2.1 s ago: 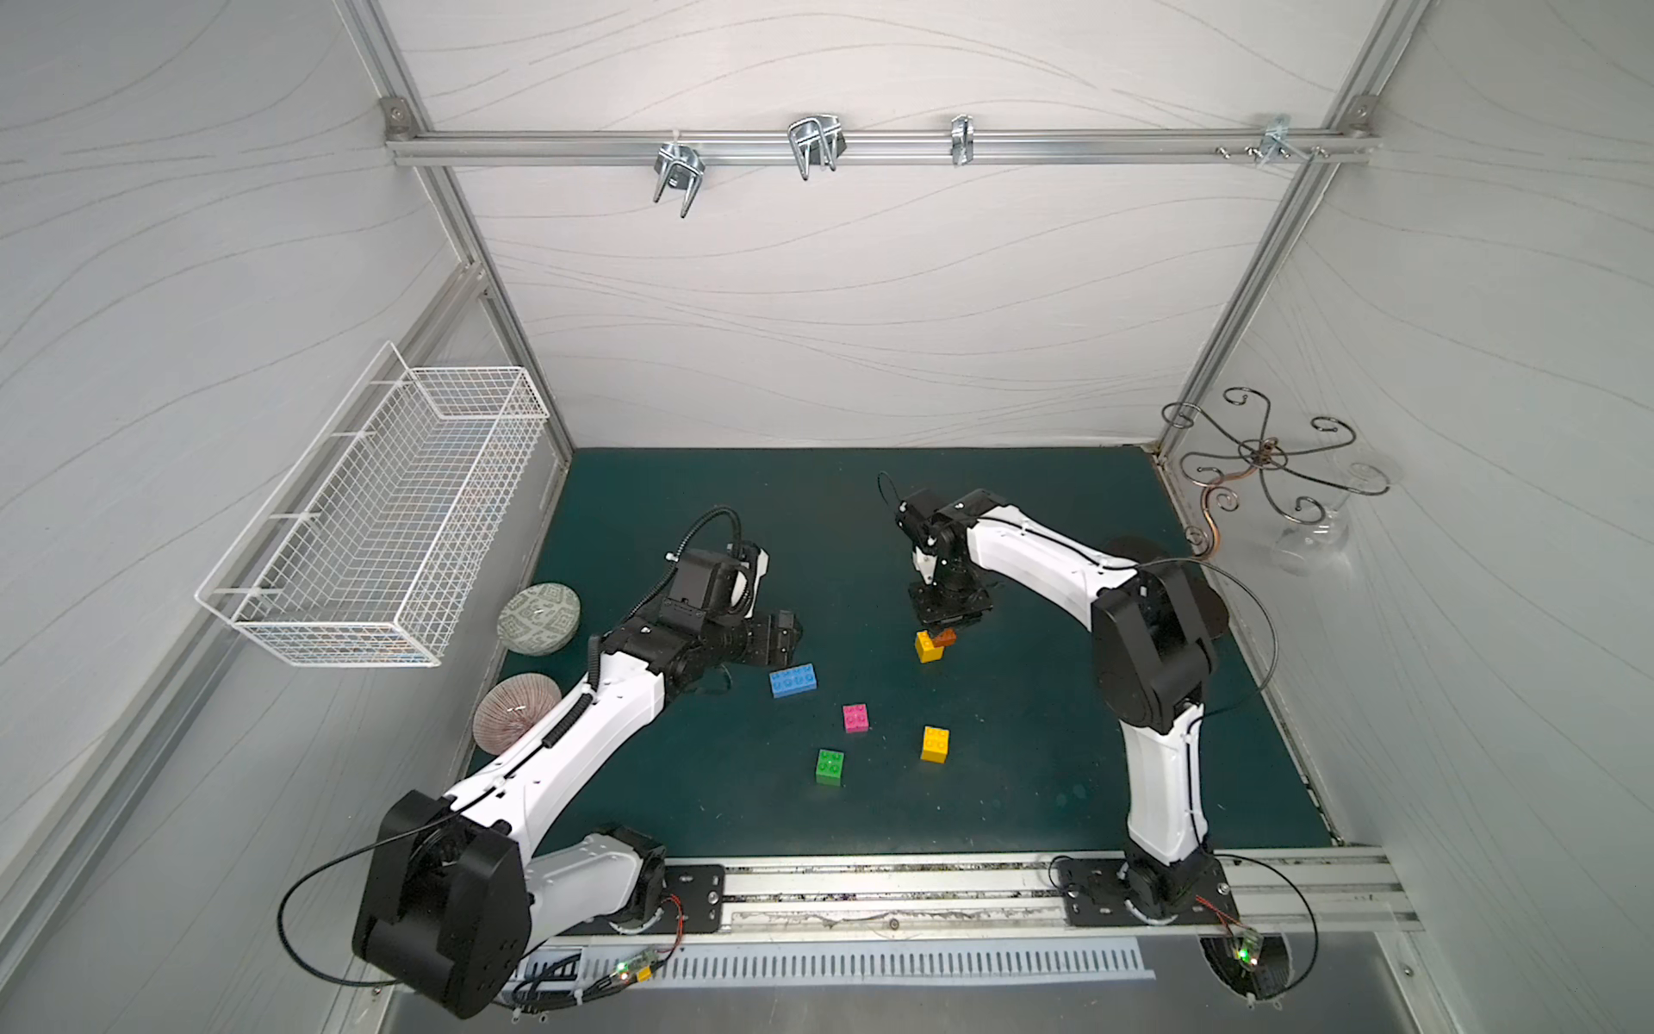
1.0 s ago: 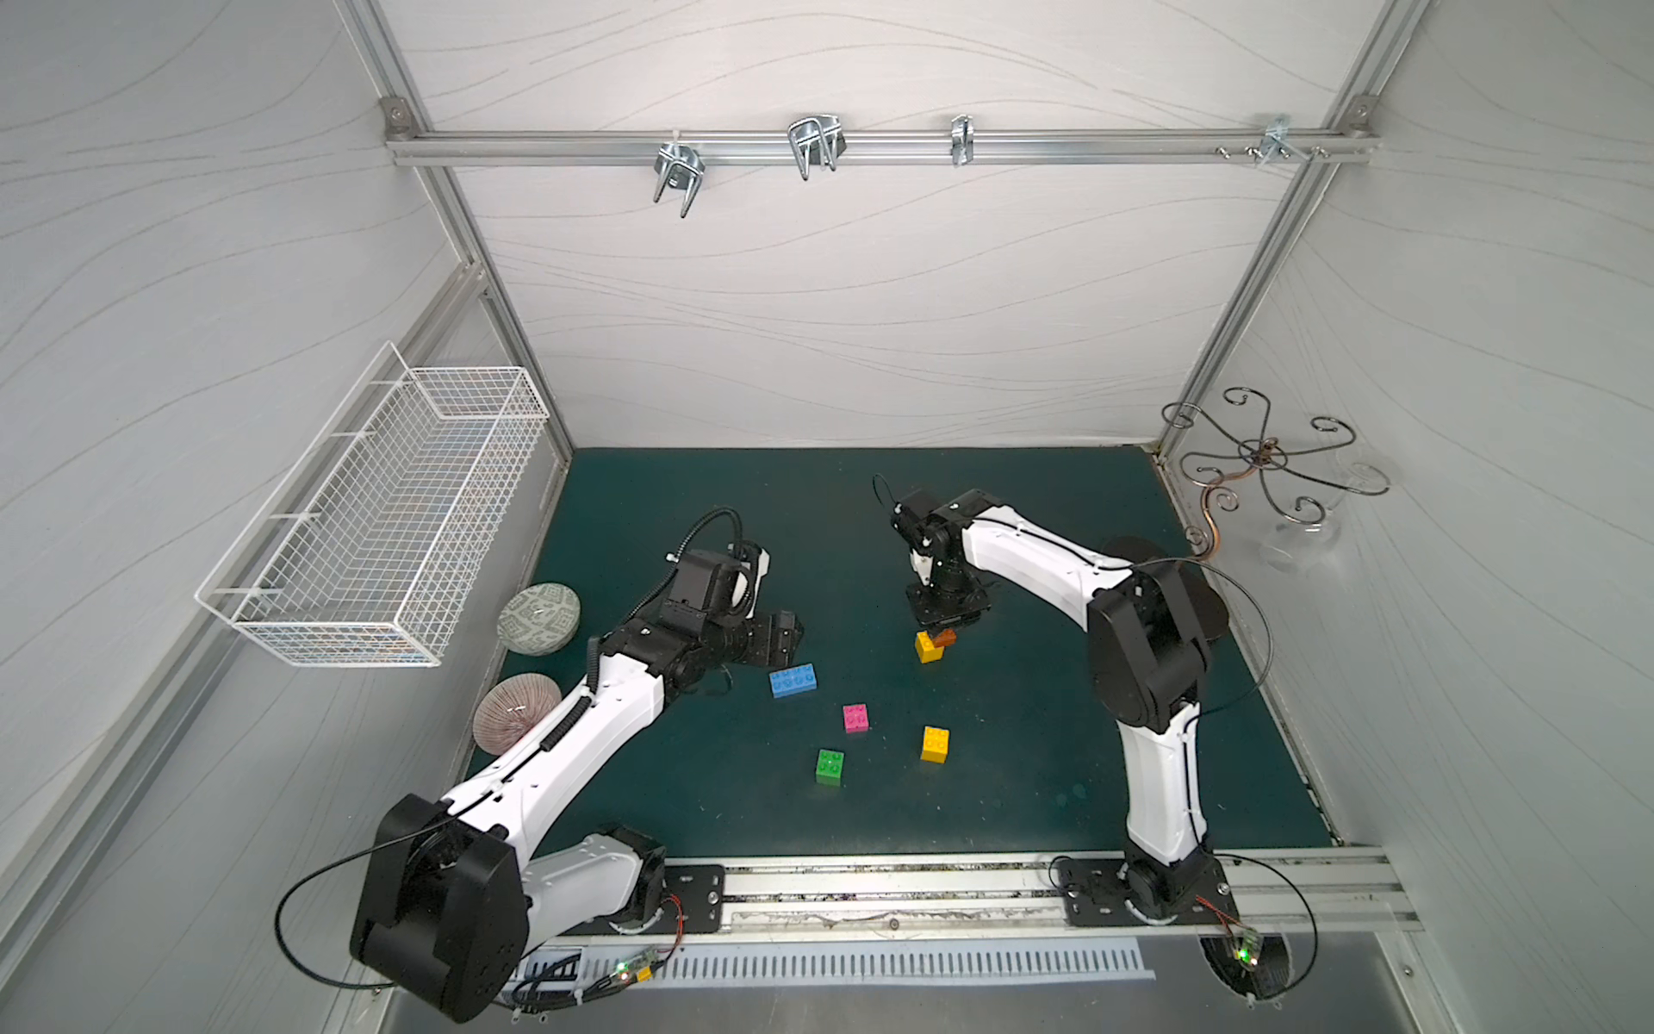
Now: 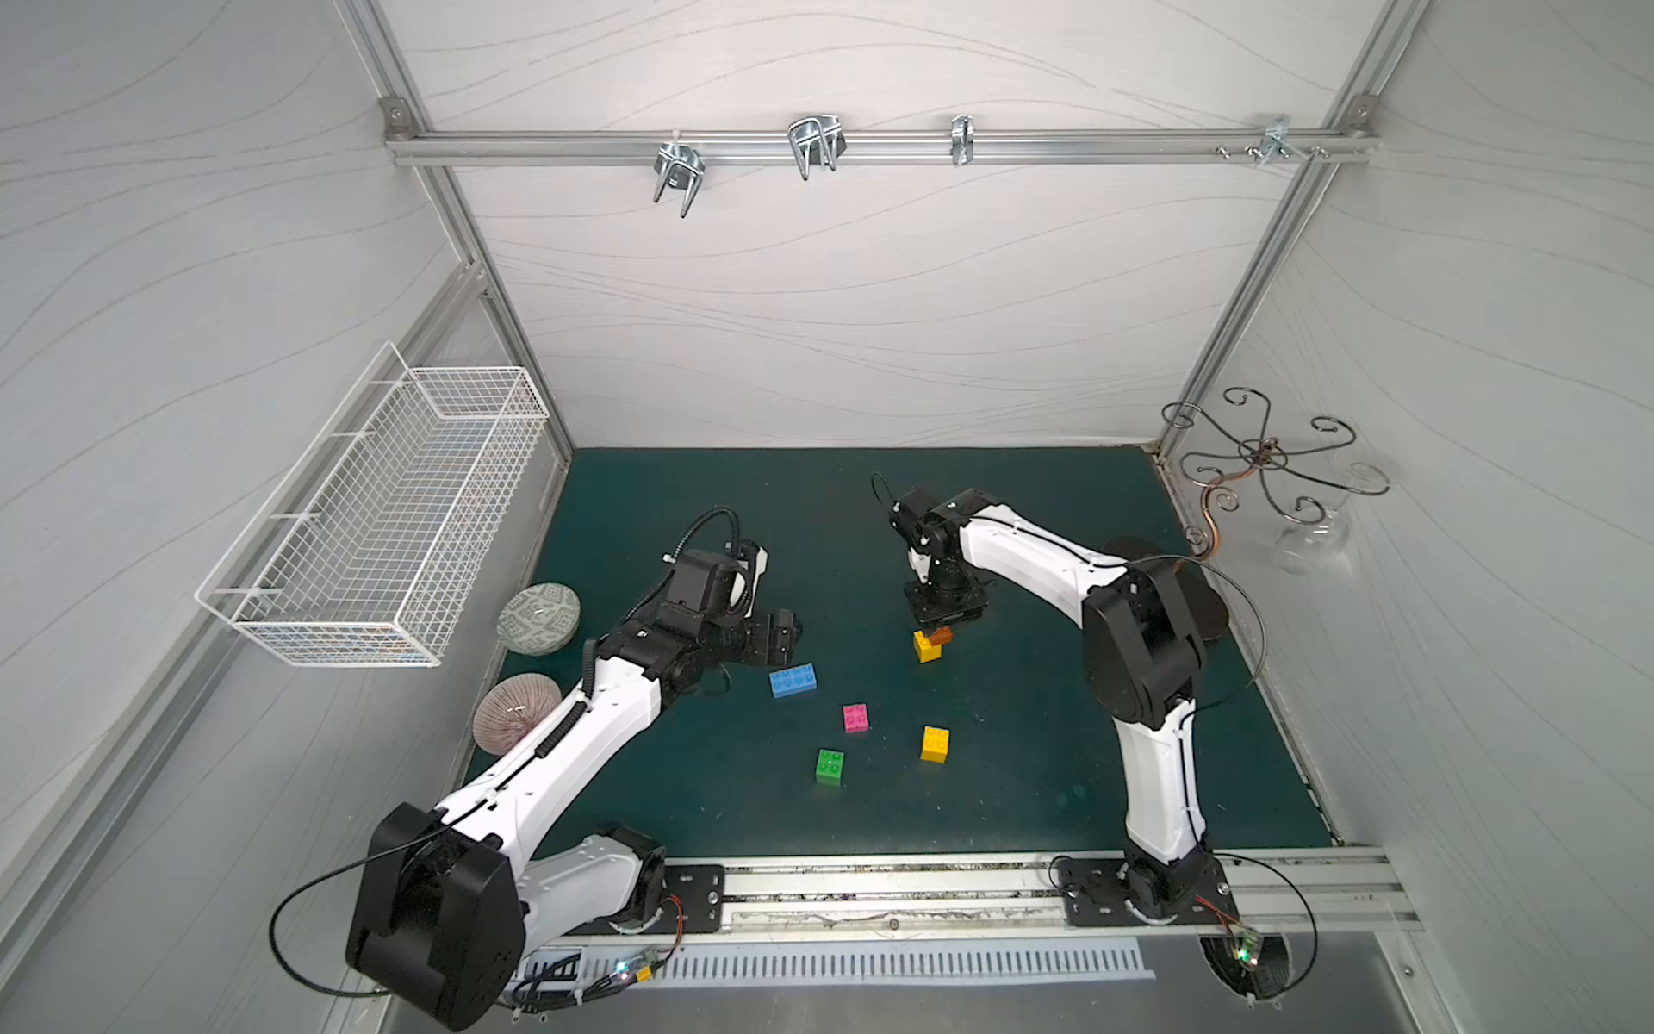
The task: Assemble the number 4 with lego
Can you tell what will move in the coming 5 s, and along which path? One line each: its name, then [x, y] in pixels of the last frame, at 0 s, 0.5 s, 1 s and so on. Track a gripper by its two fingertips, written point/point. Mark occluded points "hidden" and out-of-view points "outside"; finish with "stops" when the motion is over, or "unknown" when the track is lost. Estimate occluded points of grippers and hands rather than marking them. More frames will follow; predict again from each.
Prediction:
left gripper: [796, 649]/[799, 626] [794, 649]/[796, 626] [797, 660]/[803, 638] [802, 674]/[812, 652] [806, 687]/[819, 667] [804, 700]/[820, 679] [803, 712]/[821, 691] [801, 722]/[822, 701] [800, 725]/[821, 703] [799, 727]/[820, 705] [814, 717]/[830, 694]
right gripper: [925, 631]/[956, 626] [923, 629]/[958, 623] [931, 625]/[961, 621] [940, 621]/[964, 618] [950, 619]/[967, 615] [957, 624]/[968, 612] [964, 629]/[968, 610] [969, 634]/[969, 608] stops

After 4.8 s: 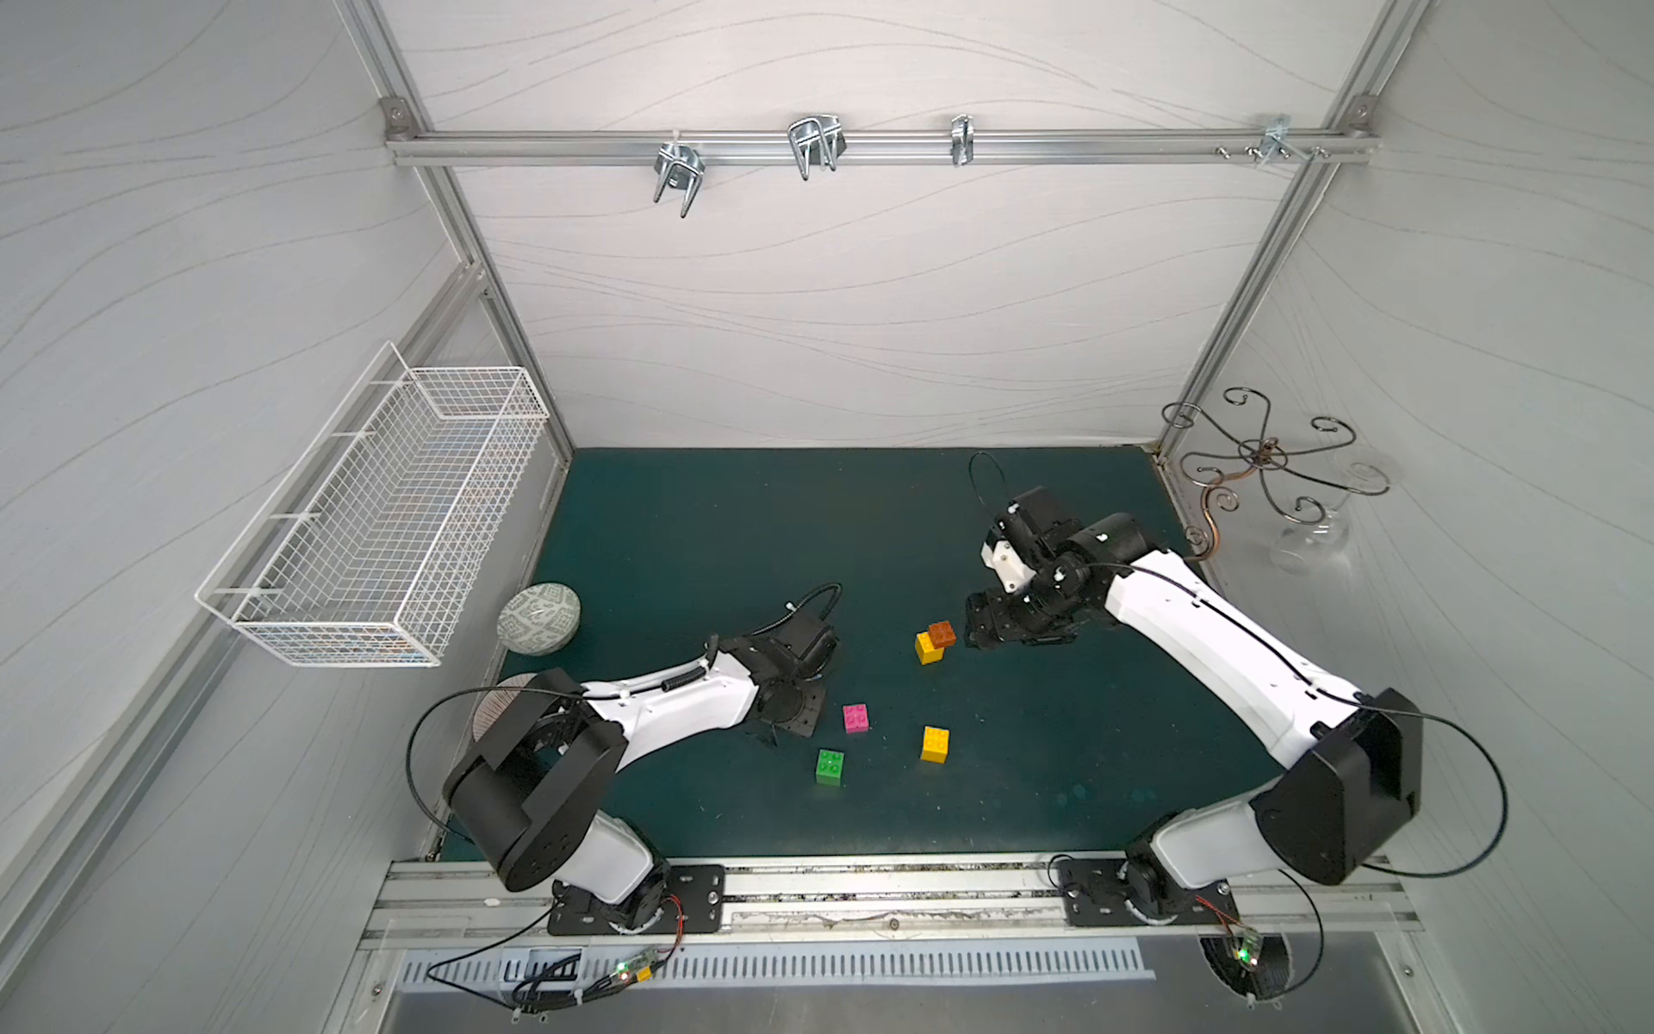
left gripper: [799, 729]/[819, 706] [837, 698]/[845, 676] [876, 667]/[871, 646] [900, 650]/[887, 629] stops
right gripper: [969, 641]/[972, 615] [964, 647]/[969, 621] [959, 653]/[966, 627] [954, 655]/[961, 630] [950, 653]/[954, 627] [945, 650]/[946, 624] stops

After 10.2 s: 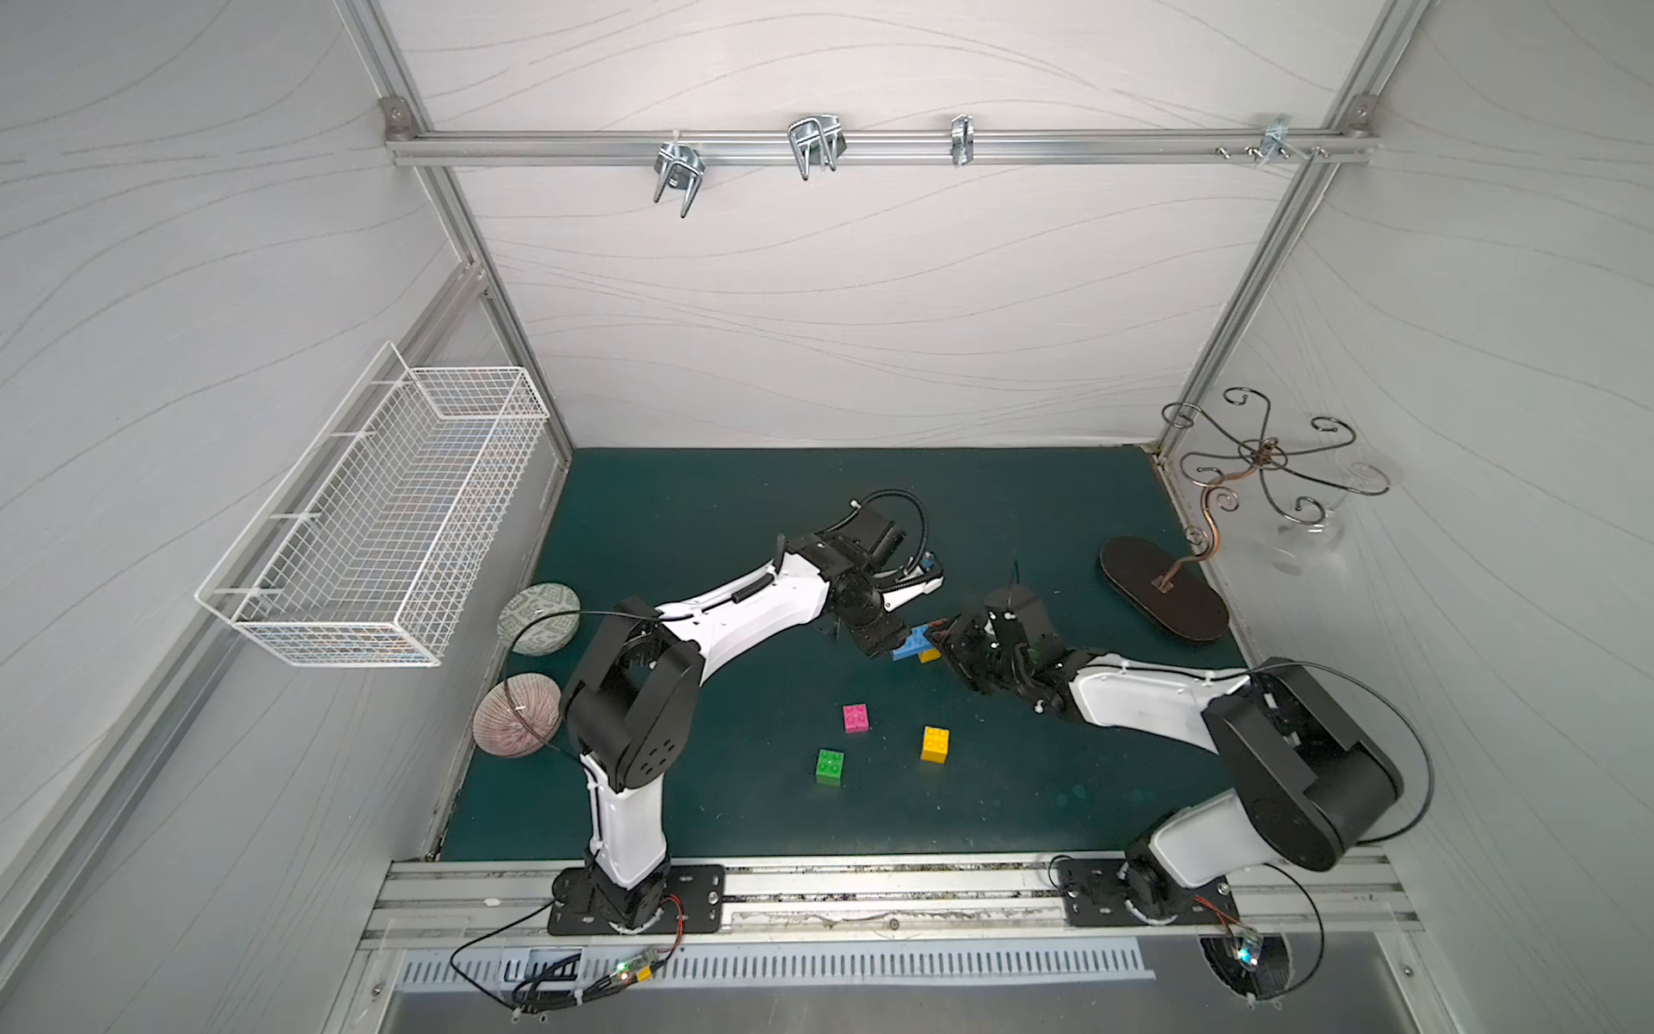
yellow lego brick: [933, 744] [933, 744] [933, 744] [933, 744] [933, 744] [933, 744] [935, 746] [937, 701] [933, 645] [931, 622] [937, 625]
left gripper: [892, 651]/[905, 626] [876, 649]/[899, 620] [876, 649]/[899, 620] [865, 650]/[888, 622] [836, 656]/[853, 625] [816, 661]/[829, 629] [810, 662]/[823, 631] [814, 663]/[825, 634] stops
right gripper: [943, 649]/[936, 623] [946, 649]/[943, 623] [946, 649]/[943, 623] [945, 645]/[943, 620] [937, 679]/[957, 675] [924, 716]/[958, 722] [920, 732]/[954, 735] [922, 693]/[955, 693] [919, 640]/[950, 636] [918, 617]/[947, 612] [924, 622]/[953, 615]

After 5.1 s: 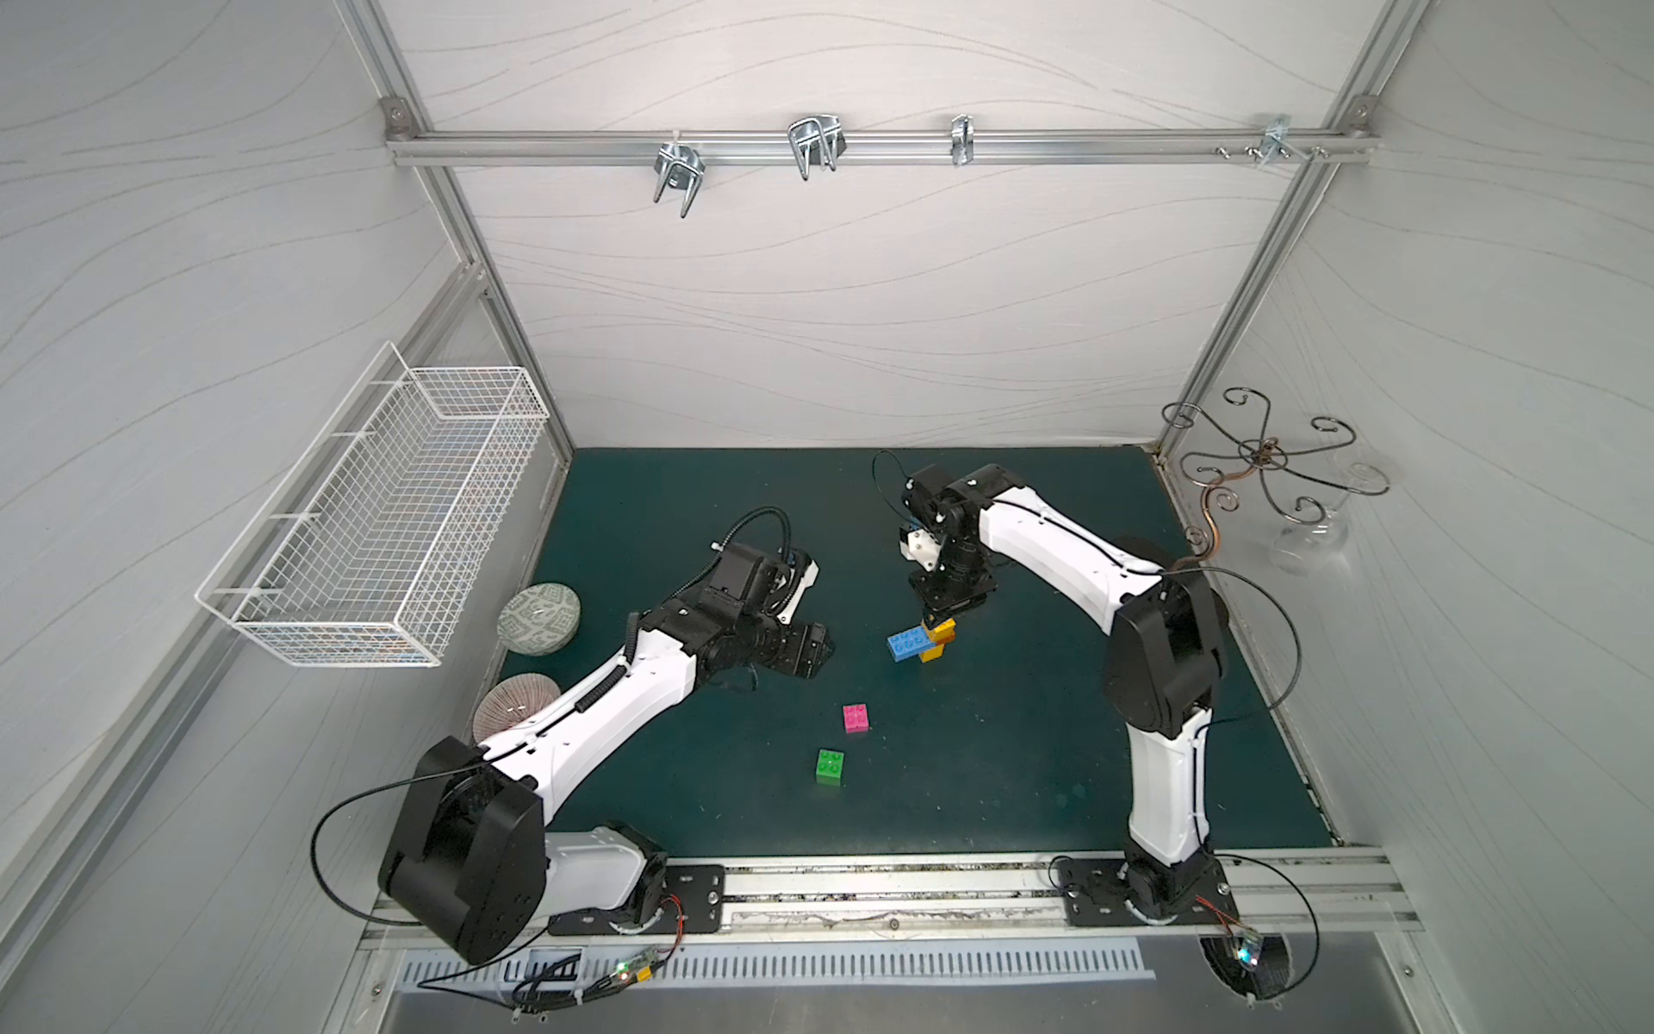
left gripper: [822, 667]/[832, 641] [822, 667]/[832, 641] [822, 667]/[832, 641] [822, 667]/[832, 641] [822, 667]/[832, 641] [822, 667]/[832, 641] [822, 667]/[832, 641] [820, 667]/[832, 640] [818, 665]/[829, 637] [805, 668]/[815, 640] [786, 675]/[796, 646]
right gripper: [925, 623]/[954, 615] [925, 625]/[954, 615] [923, 626]/[952, 615] [923, 624]/[951, 613] [923, 623]/[951, 613] [923, 620]/[952, 613] [923, 615]/[954, 613] [924, 621]/[957, 619] [922, 619]/[957, 618] [903, 642]/[938, 642] [873, 688]/[907, 688]

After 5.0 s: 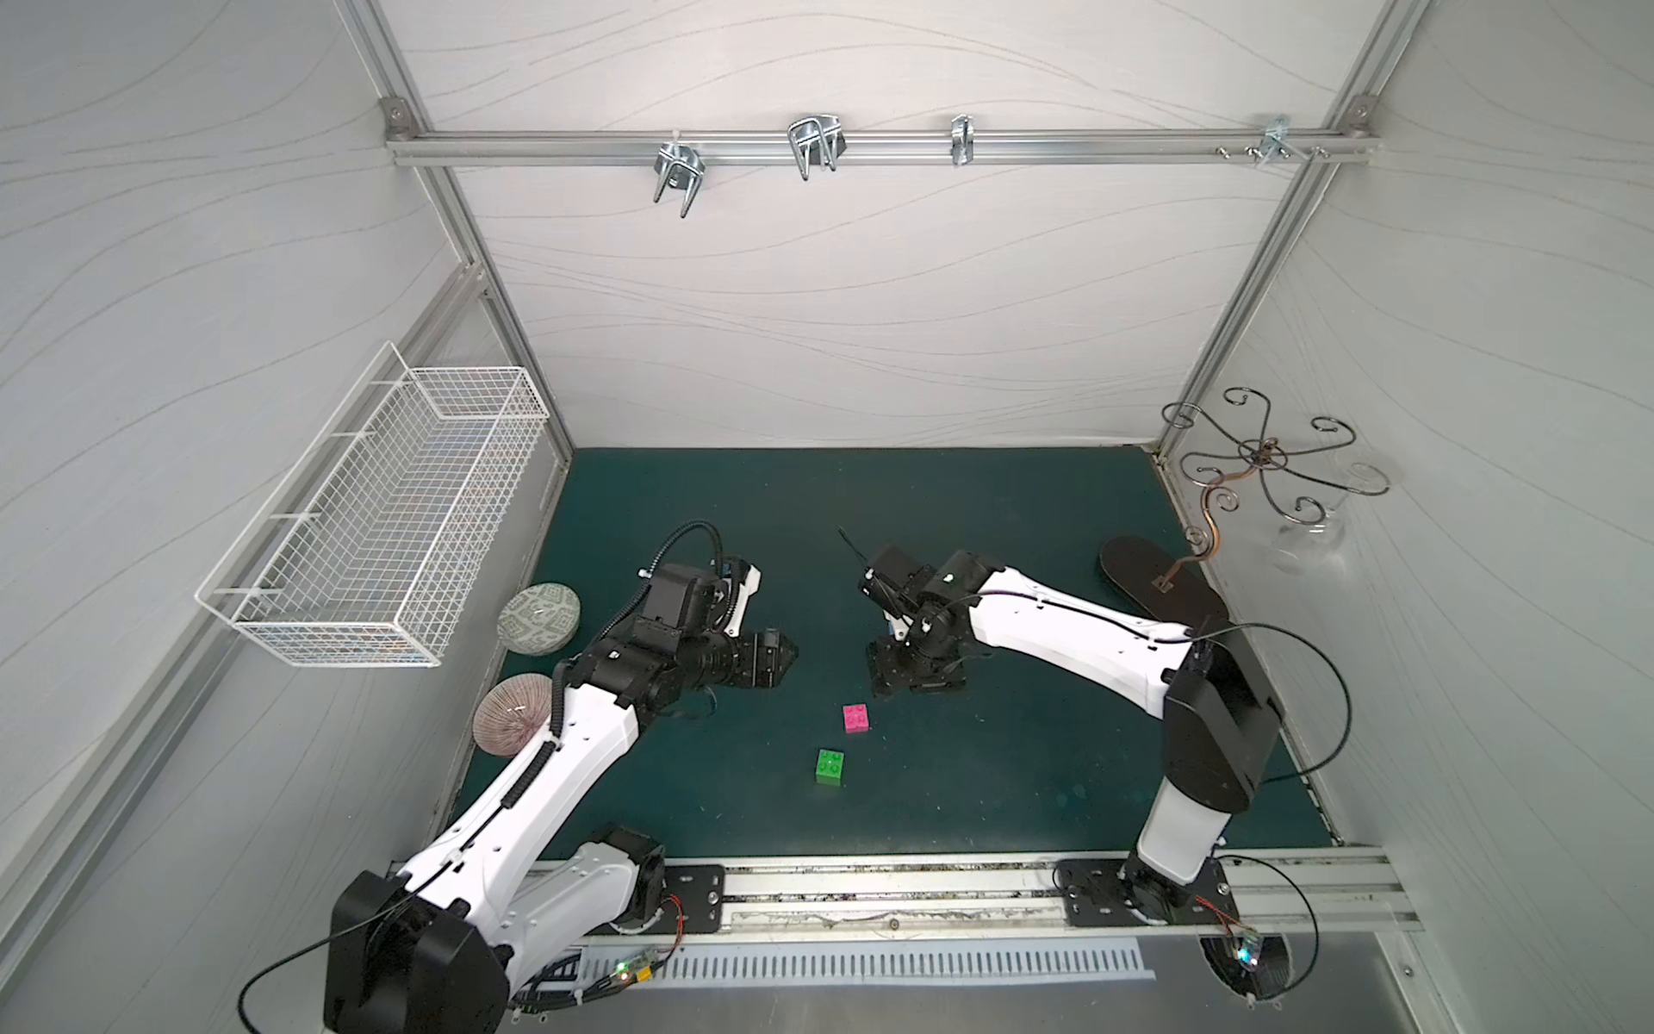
pink lego brick: [855, 716] [855, 716] [855, 716] [856, 718] [863, 708] [901, 653] [937, 607] stops
right gripper: [873, 688]/[907, 688] [850, 697]/[883, 696] [836, 710]/[871, 708] [841, 717]/[871, 713] [849, 706]/[877, 700] [888, 649]/[917, 646] [924, 602]/[952, 599] stops

